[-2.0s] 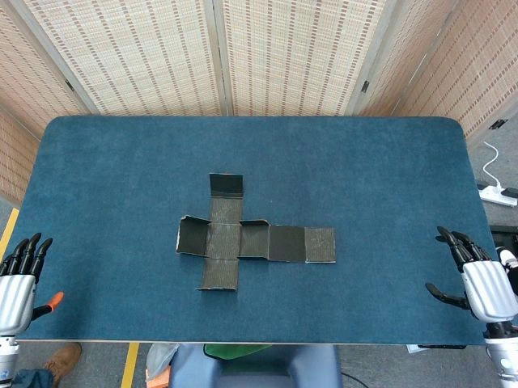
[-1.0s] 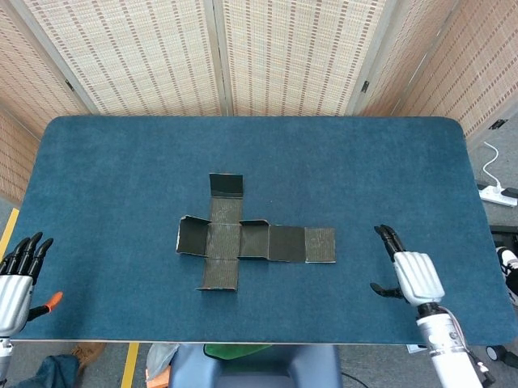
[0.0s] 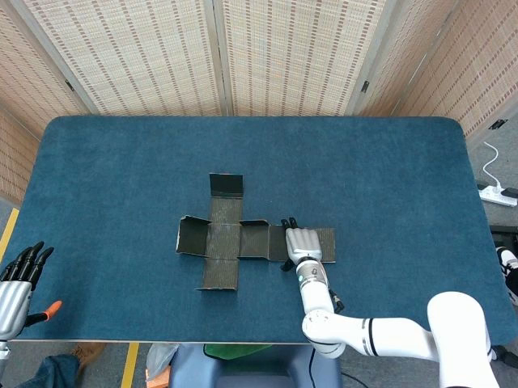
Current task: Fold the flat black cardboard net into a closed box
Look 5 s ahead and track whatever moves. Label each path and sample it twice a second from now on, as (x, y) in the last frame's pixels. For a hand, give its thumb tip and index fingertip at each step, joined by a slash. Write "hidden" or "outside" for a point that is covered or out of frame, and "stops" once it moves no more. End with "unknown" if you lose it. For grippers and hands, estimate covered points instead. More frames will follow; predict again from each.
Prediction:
black cardboard box net: (244, 237) (244, 237) (243, 235) (240, 236) (242, 240) (239, 240) (234, 240) (230, 242) (226, 242) (221, 242) (216, 239)
left robot hand: (60, 302)/(53, 248) (58, 304)/(50, 250) (58, 303)/(49, 248) (82, 275)/(76, 226) (127, 244)/(131, 200) (158, 251)/(167, 204) (179, 261)/(190, 208) (195, 266)/(201, 215) (204, 273)/(210, 223) (207, 278)/(210, 233) (202, 276)/(199, 234)
right robot hand: (282, 268)/(282, 220) (277, 267)/(278, 221) (277, 262)/(278, 219) (274, 260)/(270, 216) (279, 261)/(269, 216) (275, 258)/(266, 216) (267, 257)/(255, 216) (248, 256)/(235, 218) (235, 255)/(219, 222) (229, 256)/(210, 226) (235, 254)/(217, 223)

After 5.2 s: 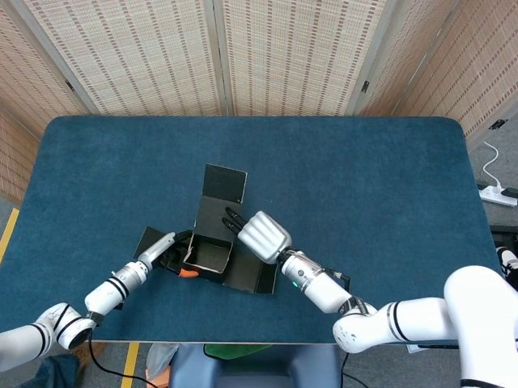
black cardboard box net: (215, 237) (197, 222) (193, 217) (190, 217) (194, 218) (201, 222) (210, 230) (212, 230) stops
left robot hand: (197, 274)/(193, 232) (182, 264)/(172, 227) (178, 258)/(169, 227) (179, 261)/(171, 229) (183, 267)/(178, 228) (189, 271)/(186, 228) (200, 276)/(197, 233) (202, 279)/(199, 235) (204, 281)/(201, 236) (206, 280)/(203, 235) (208, 279)/(204, 234)
right robot hand: (240, 253)/(223, 220) (284, 246)/(260, 198) (277, 257)/(263, 203) (229, 247)/(209, 197) (217, 253)/(197, 214) (212, 265)/(192, 236) (217, 274)/(202, 251) (219, 278)/(205, 256) (221, 280)/(208, 257) stops

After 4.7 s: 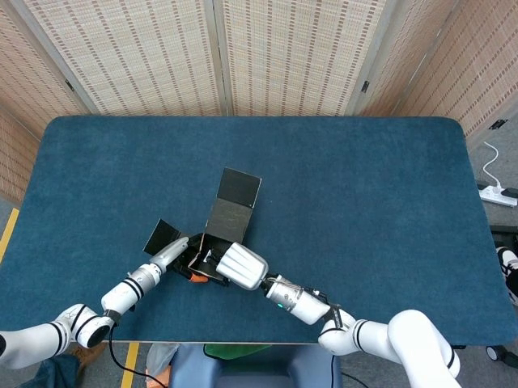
black cardboard box net: (216, 231) (216, 230) (219, 233) (216, 231) (216, 229) (219, 227) (219, 226) (217, 224) (211, 217) (207, 204) (215, 208)
left robot hand: (207, 280)/(204, 234) (208, 279)/(204, 234) (210, 281)/(207, 237) (210, 280)/(205, 236) (209, 278)/(207, 229) (204, 275)/(204, 221) (189, 276)/(187, 219) (180, 275)/(176, 216) (174, 272)/(165, 213) (175, 296)/(176, 262) (184, 305)/(195, 276)
right robot hand: (220, 281)/(208, 259) (222, 280)/(214, 259) (222, 284)/(215, 264) (222, 281)/(217, 263) (229, 274)/(215, 251) (246, 267)/(236, 239) (258, 285)/(260, 240) (242, 283)/(254, 233) (223, 268)/(240, 225) (213, 257)/(234, 216) (227, 259)/(250, 223)

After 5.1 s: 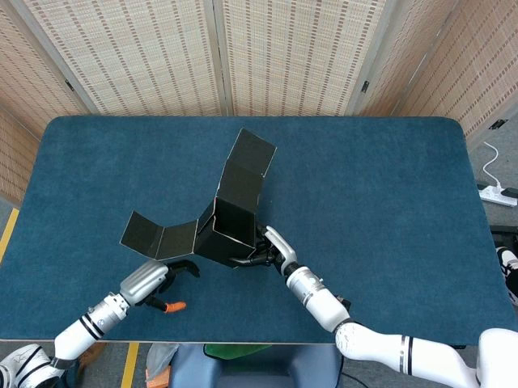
black cardboard box net: (217, 209) (232, 227) (231, 229) (236, 229) (236, 231) (235, 235) (231, 240) (231, 239) (236, 226) (232, 220) (231, 222)
left robot hand: (185, 305)/(198, 276) (168, 263)/(180, 241) (194, 268)/(209, 247) (206, 268)/(223, 251) (215, 273)/(230, 259) (216, 278)/(229, 266) (214, 283)/(226, 272) (214, 282)/(227, 271) (210, 272)/(227, 259) (198, 268)/(214, 243) (186, 269)/(194, 223)
right robot hand: (231, 259)/(254, 226) (240, 283)/(260, 242) (240, 289)/(257, 245) (245, 285)/(260, 242) (247, 286)/(258, 242) (248, 290)/(258, 246) (246, 296)/(254, 251) (246, 296)/(255, 251) (246, 283)/(258, 239) (242, 278)/(254, 233) (246, 287)/(254, 235)

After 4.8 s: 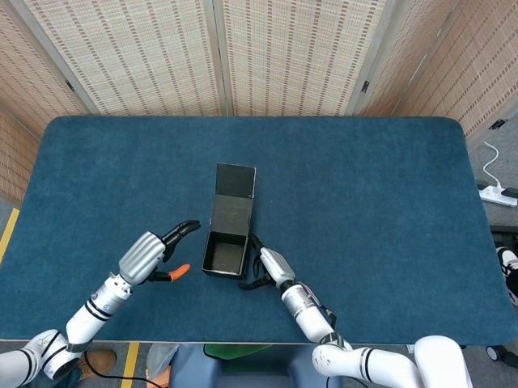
black cardboard box net: (230, 221) (233, 223) (233, 223) (233, 223) (235, 219) (225, 211) (222, 216) (214, 244) (210, 263) (205, 266) (202, 267)
left robot hand: (189, 266)/(200, 225) (180, 275)/(185, 221) (190, 271)/(193, 222) (209, 277)/(212, 229) (218, 272)/(215, 226) (213, 267)/(206, 223) (207, 275)/(201, 227) (193, 277)/(204, 229) (189, 275)/(205, 229) (185, 278)/(197, 225) (175, 276)/(185, 226)
right robot hand: (239, 285)/(250, 234) (256, 289)/(260, 237) (287, 270)/(294, 204) (296, 263)/(308, 197) (299, 264)/(309, 202) (298, 262)/(308, 213) (258, 229)/(266, 183) (216, 233)/(224, 183) (210, 263)/(206, 206) (214, 274)/(200, 217) (209, 280)/(192, 226)

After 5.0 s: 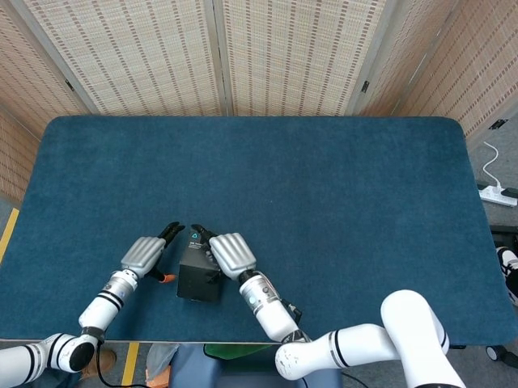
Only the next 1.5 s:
black cardboard box net: (202, 267) (207, 258) (208, 250) (208, 249)
left robot hand: (175, 276)/(185, 226) (154, 276)/(161, 224) stops
right robot hand: (209, 280)/(192, 226) (215, 274)/(196, 230) (215, 271)/(202, 242) (215, 272)/(202, 244)

